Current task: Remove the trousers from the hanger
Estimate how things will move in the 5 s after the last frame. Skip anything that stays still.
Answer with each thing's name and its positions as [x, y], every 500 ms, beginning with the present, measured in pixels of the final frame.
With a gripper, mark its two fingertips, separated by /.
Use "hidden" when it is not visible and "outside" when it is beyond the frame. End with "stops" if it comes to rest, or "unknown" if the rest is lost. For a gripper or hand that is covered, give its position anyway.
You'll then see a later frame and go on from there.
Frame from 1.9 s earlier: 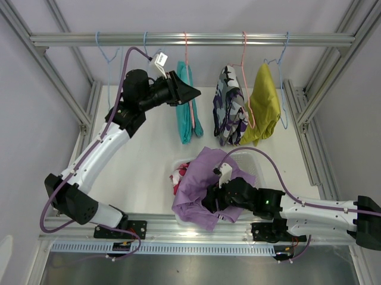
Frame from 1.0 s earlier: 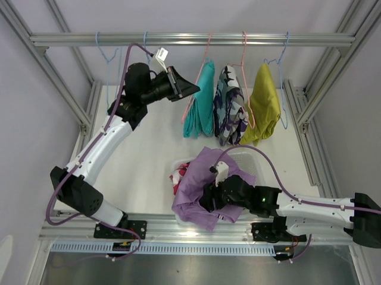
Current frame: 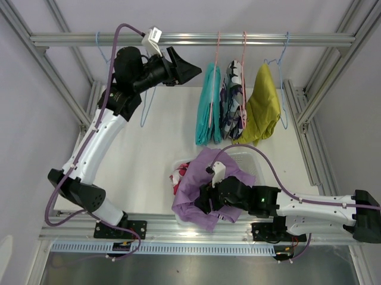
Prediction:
teal trousers: [208, 107] [208, 104] [210, 104] [211, 105] [196, 90] [200, 99] [167, 98] [166, 112] [187, 124] [183, 128] [181, 127]
pink wire hanger: [214, 83] [213, 83] [215, 83] [217, 83] [209, 73] [198, 83] [175, 87] [174, 95] [181, 99] [179, 101] [177, 99]
left gripper: [202, 69]/[200, 73] [218, 79]/[216, 82] [227, 84]/[225, 87] [229, 84]/[227, 87] [221, 73]/[220, 76] [209, 83]/[208, 86] [189, 88]/[187, 90] [186, 96]/[185, 98] [187, 96]/[185, 99] [185, 97]/[183, 100] [181, 96]/[180, 99]
right gripper: [194, 204]/[207, 214] [194, 204]/[207, 215] [195, 205]/[207, 215] [196, 205]/[209, 215] [193, 203]/[207, 214] [196, 180]/[208, 197] [199, 141]/[202, 163] [189, 125]/[194, 148] [183, 126]/[190, 147] [177, 129]/[186, 149] [169, 127]/[178, 147]

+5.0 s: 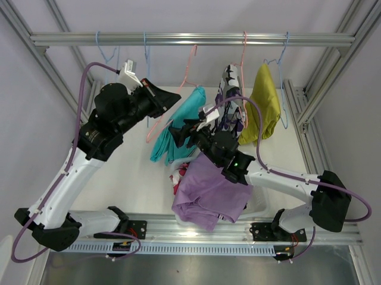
teal trousers: [181, 127] [183, 125] [184, 125] [184, 126] [183, 127] [182, 127] [180, 126] [180, 124] [180, 121] stops
pink wire hanger: [177, 99] [176, 99] [176, 99] [175, 101] [173, 102] [172, 101] [170, 100] [170, 98] [169, 96] stops
left gripper: [181, 96]/[180, 99] [180, 96]/[179, 99] [179, 97]/[178, 99] [178, 98]/[176, 100] [176, 99]/[175, 101] [175, 99]/[174, 101] [174, 97]/[172, 100] [173, 96]/[172, 98] [172, 94]/[171, 97] stops
right gripper: [169, 127]/[178, 147] [172, 125]/[179, 145] [174, 127]/[181, 146] [175, 131]/[181, 149] [174, 140]/[181, 157] [172, 155]/[181, 170] [168, 163]/[178, 177] [168, 152]/[176, 168] [168, 141]/[174, 158] [168, 133]/[172, 151] [169, 126]/[171, 144]

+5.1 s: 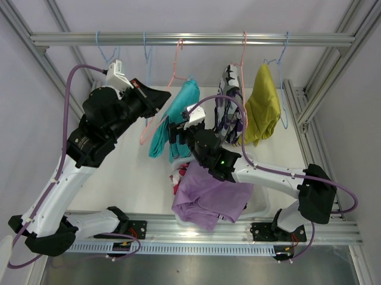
teal trousers: [177, 121] [180, 120] [180, 121] [180, 120] [184, 118] [201, 117] [228, 116] [256, 150] [224, 175] [209, 178] [196, 180]
pink wire hanger: [168, 95] [168, 94] [170, 93] [173, 91] [178, 88] [182, 95] [184, 113] [172, 108] [163, 116] [160, 116] [157, 116]
left gripper: [171, 93]/[170, 96] [172, 93]/[171, 95] [173, 92]/[172, 94] [175, 90]/[174, 92] [178, 89]/[177, 92] [180, 98]/[179, 100] [182, 114]/[181, 116] [169, 109]/[168, 111] [161, 116]/[159, 119] [157, 117]/[156, 120] [154, 118]/[153, 120]
right gripper: [170, 124]/[171, 143] [173, 116]/[174, 135] [177, 117]/[179, 129] [181, 114]/[183, 120] [192, 103]/[194, 108] [215, 101]/[217, 105] [245, 109]/[246, 114] [280, 151]/[279, 157] [227, 164]/[228, 169] [199, 179]/[208, 189] [173, 194]/[190, 209]

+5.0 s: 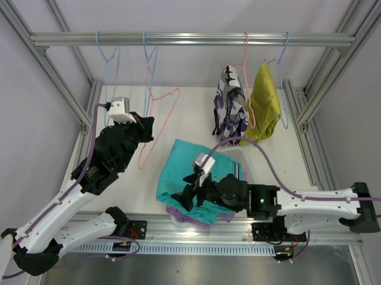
pink wire hanger: [157, 116] [155, 116] [155, 116] [155, 110] [167, 93] [182, 73] [181, 77] [182, 79] [187, 78] [185, 80] [184, 80]
left gripper: [154, 118]/[152, 120] [152, 117]/[151, 119] [151, 117]/[150, 119] [153, 111]/[151, 113] [166, 93]/[165, 95] [181, 73]/[180, 76] [181, 77]/[181, 81] [176, 83]/[184, 98] [171, 98]/[189, 111] [214, 70]/[237, 91] [235, 65]/[256, 91]
right gripper: [171, 195]/[189, 211] [192, 189]/[196, 208] [182, 195]/[193, 208] [192, 177]/[206, 195] [206, 174]/[221, 195] [211, 177]/[225, 198] [214, 179]/[227, 198] [214, 183]/[229, 202] [221, 181]/[237, 195] [257, 144]/[273, 133] [267, 146]/[283, 133]

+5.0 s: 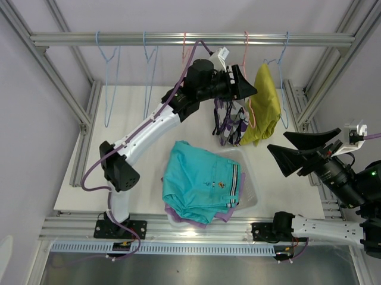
purple camouflage trousers: [230, 107] [231, 107] [231, 105] [230, 102] [230, 100] [227, 98] [222, 92] [210, 93] [185, 103] [189, 102] [202, 106]
pink wire hanger: [245, 83] [246, 83] [245, 83] [245, 83] [244, 83] [242, 78] [238, 70] [218, 81] [196, 93] stops
left gripper: [237, 65]/[257, 91] [244, 71]/[258, 85] [257, 85]/[259, 88] [260, 91]/[259, 94] [259, 91]/[258, 94] [257, 86]/[256, 89] [253, 79]/[252, 82] [234, 92]/[234, 95] [215, 102]/[214, 105] [209, 103]/[208, 105] [205, 101]/[205, 104]
right gripper: [267, 146]/[283, 134] [261, 149]/[279, 137] [261, 152]/[278, 139] [264, 154]/[281, 142] [265, 156]/[282, 144] [263, 157]/[280, 145] [260, 158]/[277, 146] [240, 155]/[260, 148] [210, 146]/[214, 168] [203, 133]/[209, 155] [197, 133]/[204, 154]

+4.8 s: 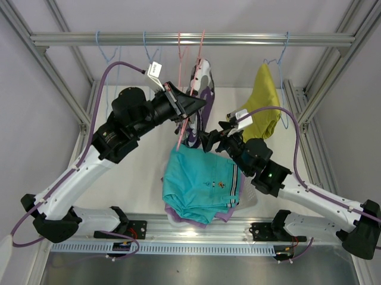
purple camouflage trousers: [197, 105] [207, 107] [206, 109] [208, 109] [209, 110] [210, 110] [207, 109] [202, 108] [196, 106] [192, 103] [190, 101]
left gripper: [206, 102]/[205, 104] [205, 101]/[204, 103] [204, 104]/[202, 106] [201, 105]/[200, 107] [199, 106]/[198, 108] [198, 107]/[197, 109] [199, 108]/[198, 111] [199, 109]/[197, 111] [197, 108]/[196, 110] stops
right gripper: [199, 131]/[205, 152] [194, 136]/[202, 157] [196, 125]/[195, 146] [200, 125]/[198, 147] [203, 125]/[201, 148] [206, 126]/[204, 148] [205, 124]/[203, 144] [200, 121]/[199, 139] [195, 117]/[194, 135] [195, 114]/[195, 130] [196, 112]/[195, 126]

